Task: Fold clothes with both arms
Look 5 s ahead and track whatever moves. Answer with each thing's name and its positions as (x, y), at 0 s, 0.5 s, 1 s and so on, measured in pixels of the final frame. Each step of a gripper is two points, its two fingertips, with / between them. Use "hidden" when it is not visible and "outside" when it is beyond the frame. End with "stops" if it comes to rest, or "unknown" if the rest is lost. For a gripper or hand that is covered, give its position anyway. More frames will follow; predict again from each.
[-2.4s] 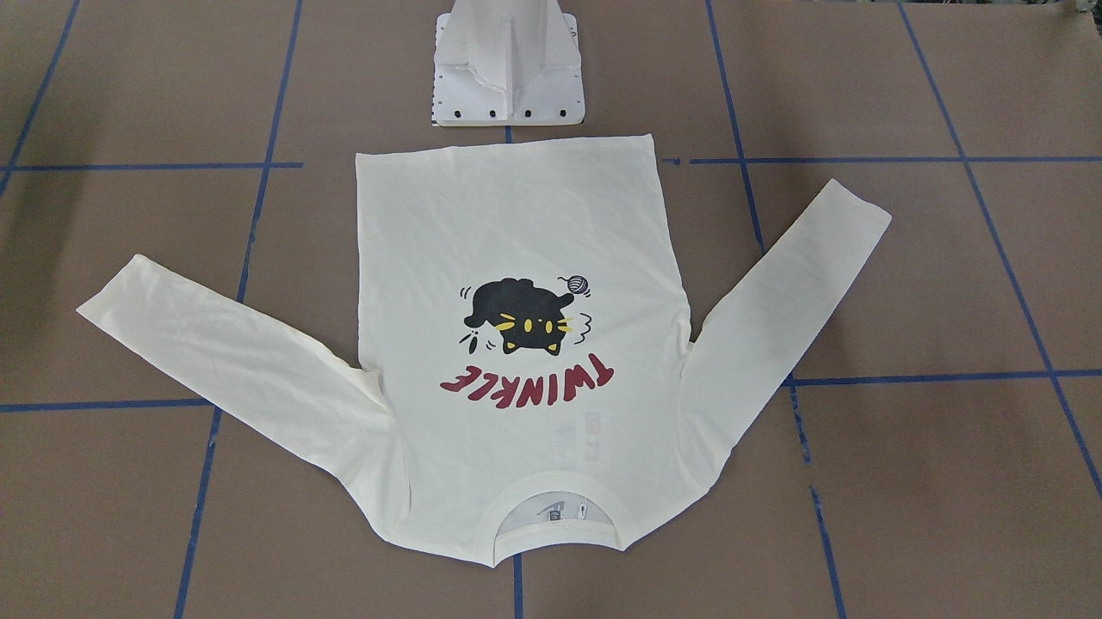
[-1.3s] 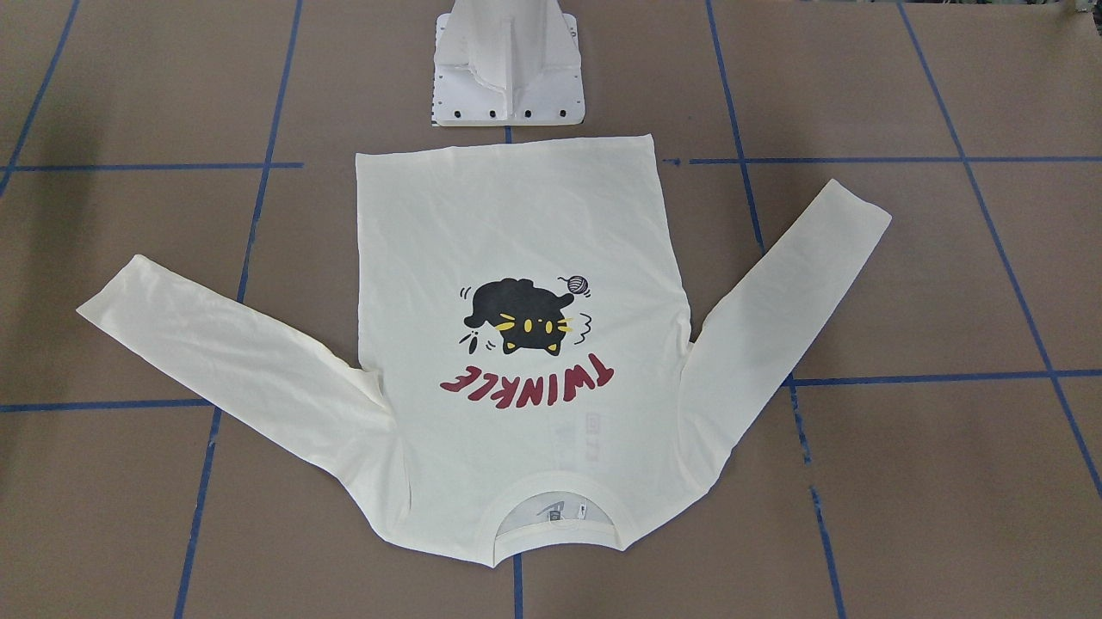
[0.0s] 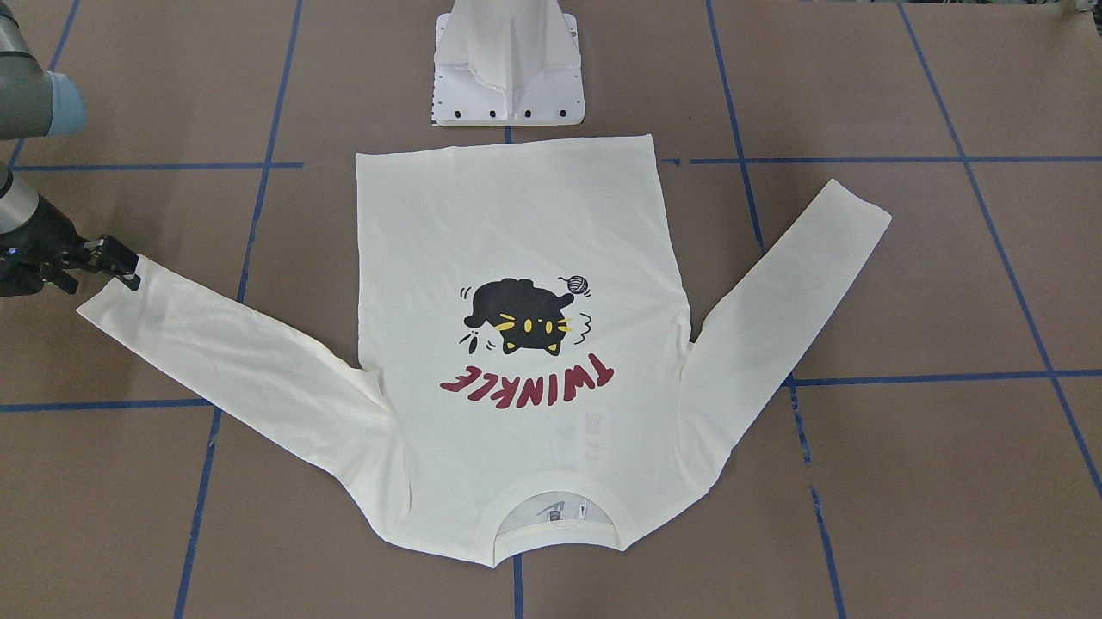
white long-sleeve cat shirt: (518, 351) (518, 351) (518, 351) (518, 351) (521, 351) (528, 352) (538, 352) (546, 352) stops
robot's right gripper: (138, 289)/(80, 292) (135, 292)/(84, 295) (133, 291)/(92, 293) (122, 293)/(114, 293) (138, 291)/(137, 291) (225, 331)/(223, 331) (385, 375)/(384, 376) (602, 385)/(601, 385) (677, 375)/(676, 376) (705, 365)/(703, 366) (733, 347)/(689, 364)

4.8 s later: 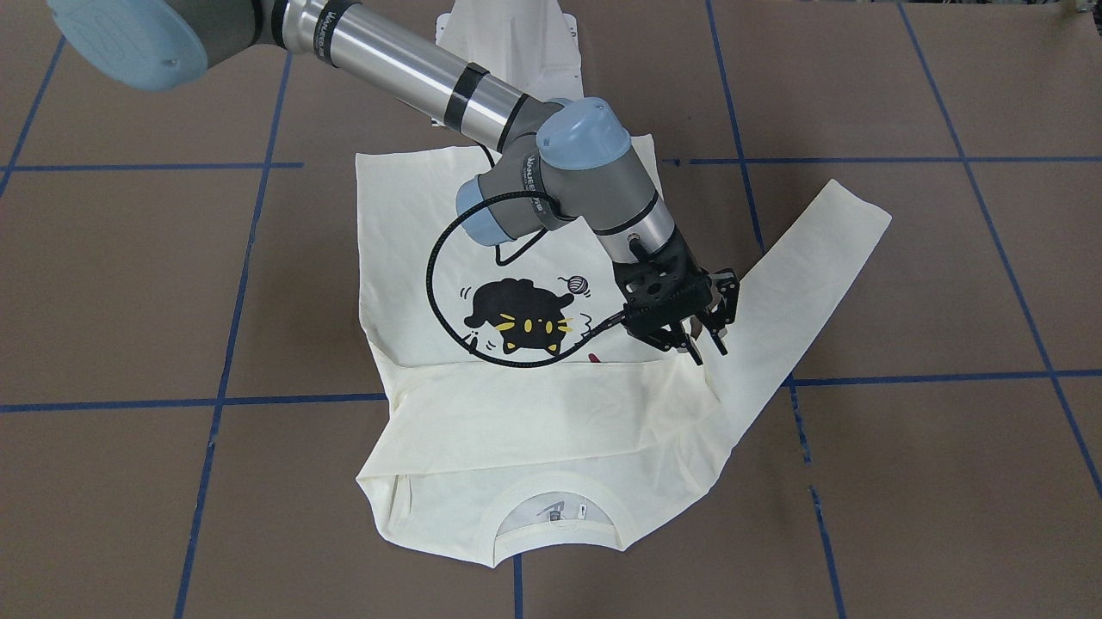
robot's left gripper: outside outside (1086, 284)/(1025, 284) (958, 236)/(914, 247) (880, 203)/(844, 221) (879, 189)/(843, 208) (878, 189)/(841, 208) (874, 191)/(839, 209) (866, 196)/(839, 211) (855, 204)/(846, 208) (840, 201)/(839, 202)
robot's right gripper: (725, 352)/(703, 362) (722, 348)/(655, 368) (571, 373)/(499, 377) (340, 352)/(265, 362) (231, 320)/(157, 331) (226, 318)/(152, 328) stops

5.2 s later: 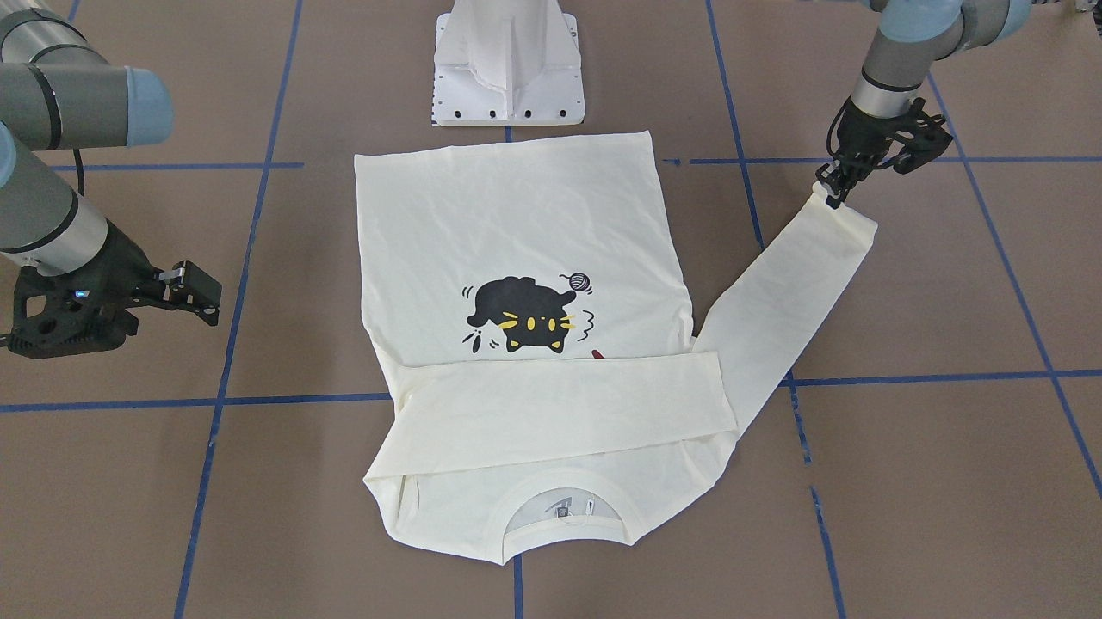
robot's left gripper: (834, 206)/(832, 207) (827, 265)/(826, 265) (728, 307)/(726, 308) (577, 342)/(575, 343) (503, 349)/(501, 350) (422, 366)/(418, 366) (409, 361)/(362, 367) (477, 355)/(411, 359) (594, 310)/(529, 307) (694, 240)/(629, 230) (711, 223)/(646, 211)
robot's right gripper: (214, 320)/(140, 329) (176, 304)/(102, 311) (137, 293)/(64, 299) (127, 290)/(55, 295) (127, 290)/(55, 295) (127, 291)/(55, 296) (130, 294)/(58, 298) (147, 290)/(77, 295) (240, 268)/(176, 273) (329, 210)/(271, 213) (381, 168)/(328, 171)

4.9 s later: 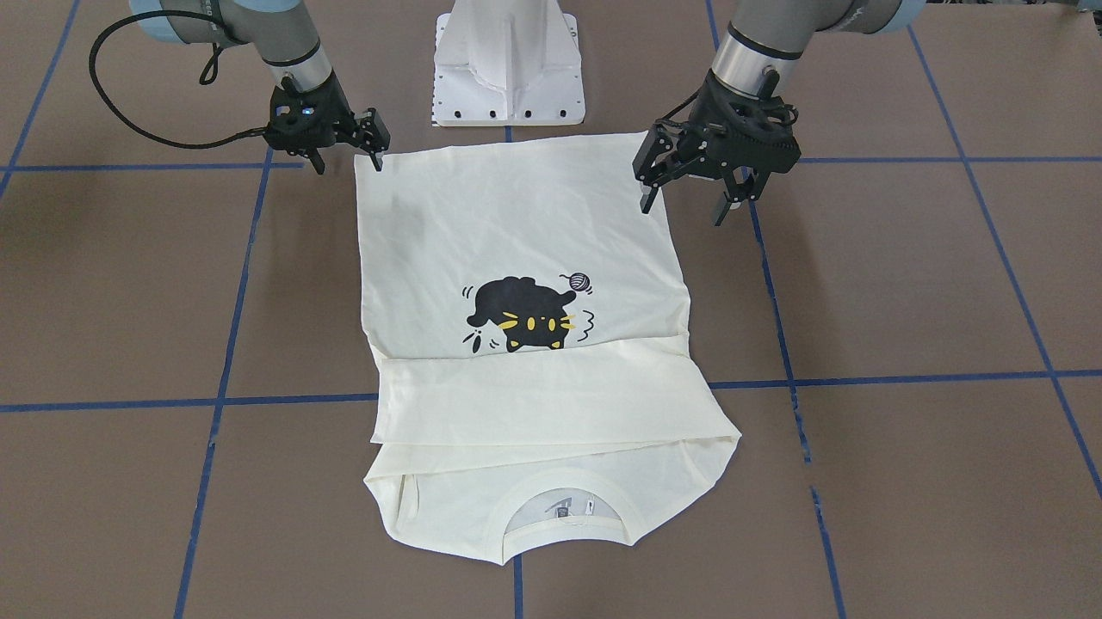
robot's left gripper: (711, 224)/(646, 212) (711, 221)/(646, 209) (714, 221)/(649, 209) (716, 223)/(650, 211) (718, 226)/(653, 214) (701, 205)/(647, 208) (668, 157)/(626, 173) (654, 123)/(617, 143) (655, 128)/(621, 146) (654, 135)/(626, 150) (645, 137)/(629, 146)
robot's right gripper: (379, 171)/(326, 174) (385, 164)/(335, 166) (384, 166)/(341, 167) (371, 166)/(360, 166) (370, 161)/(368, 161) (375, 162)/(374, 162) (378, 159)/(376, 159) (377, 159)/(375, 159) (376, 161)/(374, 161) stops

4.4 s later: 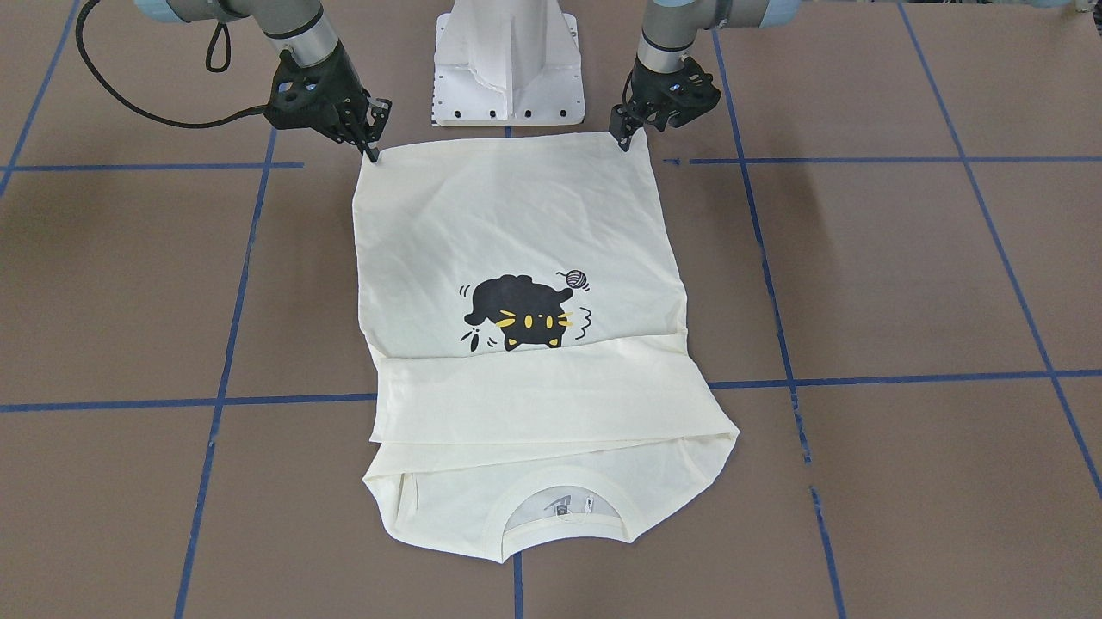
white long-sleeve cat shirt: (530, 349) (530, 349) (530, 349) (530, 346) (530, 340) (522, 304) (517, 280) (515, 268) (514, 260) (518, 288) (523, 315)
robot's left gripper: (656, 134)/(626, 150) (649, 136)/(627, 148) (642, 139)/(632, 145) (640, 140)/(636, 142) (639, 119)/(637, 120) (632, 84)/(630, 84) (627, 29)/(625, 28) (620, 29)/(618, 29) (631, 88)/(629, 88) (659, 156)/(656, 156) (681, 203)/(679, 204)
robot's right gripper: (374, 162)/(372, 162) (370, 164)/(369, 164) (369, 165)/(368, 165) (369, 165)/(368, 166) (367, 160)/(365, 160) (346, 117)/(344, 117) (350, 49)/(348, 49) (348, 66)/(347, 66) (362, 128)/(360, 128) (351, 210)/(350, 209) (350, 268)/(349, 267)

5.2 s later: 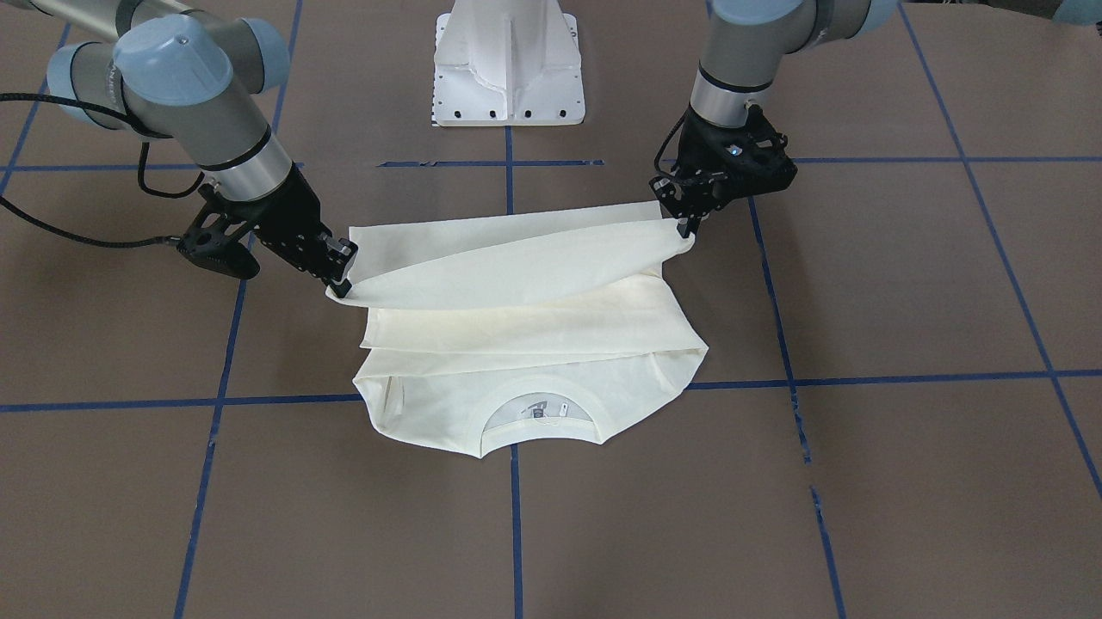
robot's left gripper: (687, 234)/(684, 234) (709, 298)/(707, 299) (710, 325)/(708, 325) (704, 344)/(702, 345) (706, 353)/(703, 353) (705, 355)/(703, 356) (703, 356)/(701, 356) (706, 350)/(674, 359) (712, 332)/(652, 346) (706, 325)/(646, 338) (706, 325)/(645, 337)
robot's right gripper: (345, 293)/(344, 293) (348, 342)/(346, 341) (351, 370)/(350, 369) (358, 380)/(356, 379) (361, 393)/(359, 393) (359, 403)/(357, 402) (365, 400)/(364, 399) (370, 403)/(354, 397) (382, 357)/(334, 345) (372, 273)/(322, 266) (378, 264)/(333, 258)

